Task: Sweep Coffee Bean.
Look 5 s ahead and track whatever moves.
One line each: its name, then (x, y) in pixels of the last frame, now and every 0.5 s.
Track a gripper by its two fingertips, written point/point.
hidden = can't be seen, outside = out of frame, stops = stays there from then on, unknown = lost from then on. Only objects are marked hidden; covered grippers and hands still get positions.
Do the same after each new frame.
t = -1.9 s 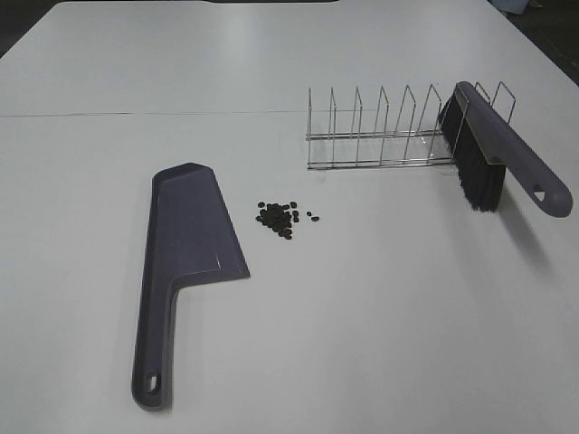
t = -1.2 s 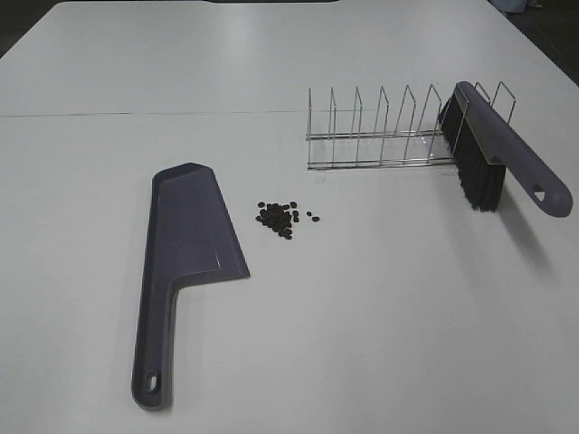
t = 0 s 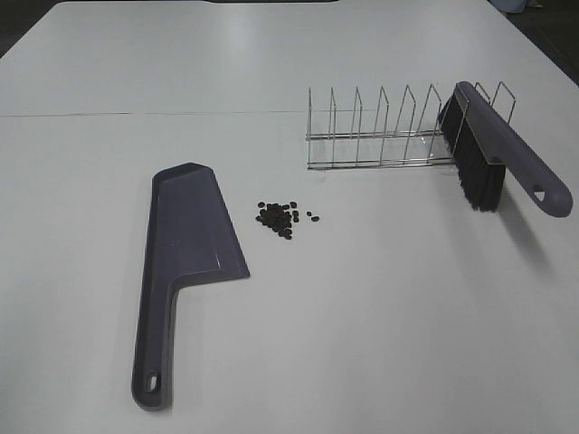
dark grey dustpan: (183, 260) (183, 260) (183, 260) (183, 260) (183, 260) (183, 260) (183, 260) (192, 270) (159, 252) (133, 219) (139, 215)
left gripper: outside outside outside outside (15, 260)/(98, 262) (116, 319)/(193, 322) (125, 336)/(192, 338) (125, 338)/(156, 345) (83, 316)/(115, 322) (52, 275)/(77, 285) (55, 265)/(79, 277)

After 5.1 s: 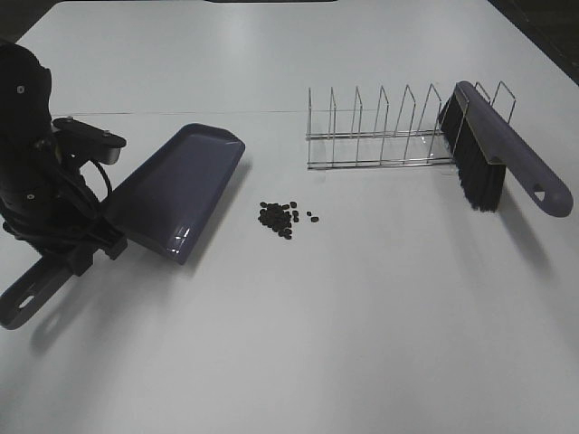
dark grey dustpan: (141, 213) (141, 214) (141, 216) (141, 218) (141, 222) (141, 223) (141, 223) (135, 230) (134, 231) (119, 230) (163, 219)
grey brush with black bristles: (495, 150) (495, 150) (495, 150) (495, 150) (495, 150) (495, 150) (501, 150) (511, 122) (533, 89) (552, 169) (505, 176)
left gripper: (56, 262)/(80, 275) (56, 262)/(80, 275) (56, 262)/(80, 275) (57, 263)/(80, 276) (60, 264)/(83, 276) (61, 264)/(84, 277) (61, 265)/(86, 278) (50, 273)/(75, 286) (49, 275)/(73, 287) (31, 271)/(55, 283) (73, 256)/(96, 269)
right gripper: outside (529, 89)/(576, 82) (453, 100)/(525, 90) (452, 115)/(515, 106) (449, 142)/(511, 131) (455, 152)/(507, 139) (480, 152)/(507, 141) (489, 123)/(516, 113) (516, 90)/(544, 80) (538, 170)/(568, 160) (480, 184)/(509, 174)

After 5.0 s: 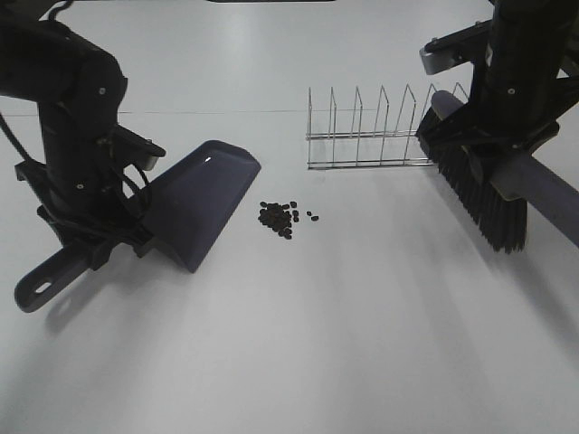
dark grey dustpan: (163, 219) (178, 229) (185, 236) (186, 241) (187, 243) (188, 240) (188, 232) (155, 205) (118, 224) stops
grey brush with black bristles: (505, 176) (483, 213) (413, 218) (341, 227) (276, 231) (250, 204) (253, 158) (314, 104) (410, 90) (520, 186) (550, 193)
pile of coffee beans: (280, 218) (280, 218) (280, 218) (270, 218) (224, 222) (188, 225) (184, 222) (148, 191) (110, 207) (107, 210) (108, 212)
left gripper: (73, 256)/(96, 269) (83, 269)/(105, 284) (89, 277)/(111, 292) (90, 285)/(114, 300) (93, 290)/(117, 304) (97, 290)/(121, 304) (103, 290)/(129, 301) (72, 264)/(101, 272) (31, 289)/(61, 298) stops
right gripper: (480, 184)/(509, 174) (456, 214)/(482, 202) (381, 218)/(407, 206) (310, 221)/(336, 209) (250, 216)/(276, 204) (230, 193)/(258, 182) (234, 158)/(263, 144) (287, 104)/(321, 90) (378, 86)/(414, 71) (502, 192)/(538, 179) (532, 202)/(566, 190)

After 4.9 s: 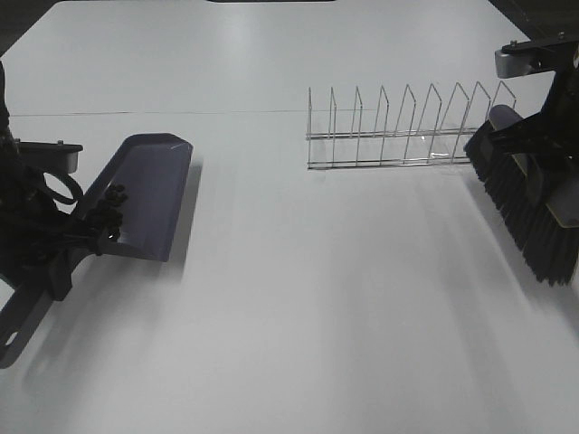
dark grey dustpan: (116, 227) (118, 227) (121, 226) (123, 226) (124, 226) (127, 225) (132, 220) (138, 215) (151, 217) (163, 218) (163, 218)
grey brush with black bristles: (554, 194) (527, 183) (505, 171) (485, 158) (471, 146) (466, 140) (465, 142) stops
pile of coffee beans: (108, 212) (110, 212) (113, 211) (115, 211) (116, 212) (118, 211) (123, 206) (128, 202) (140, 206) (152, 211) (152, 211)
left gripper: (30, 292)/(60, 300) (33, 292)/(63, 300) (38, 292)/(69, 299) (41, 292)/(72, 299) (43, 292)/(74, 299) (47, 290)/(78, 297) (56, 285)/(88, 291) (65, 280)/(97, 285) (83, 279)/(113, 284) (99, 279)/(128, 283) (88, 279)/(142, 279)
right gripper: (536, 203)/(570, 192) (508, 189)/(538, 179) (484, 175)/(512, 165) (465, 160)/(492, 153) (452, 147)/(479, 140) (450, 132)/(482, 125) (459, 114)/(508, 104) (468, 96)/(533, 84) (512, 139)/(557, 131) (556, 184)/(577, 179) outside

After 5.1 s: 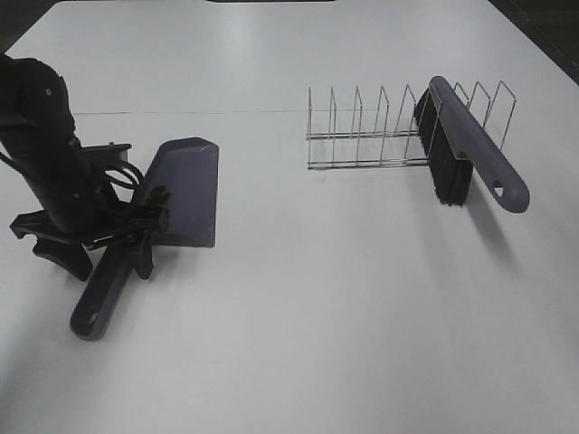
left gripper: (85, 279)/(146, 278) (48, 196)/(117, 199) outside outside outside outside outside outside outside outside outside

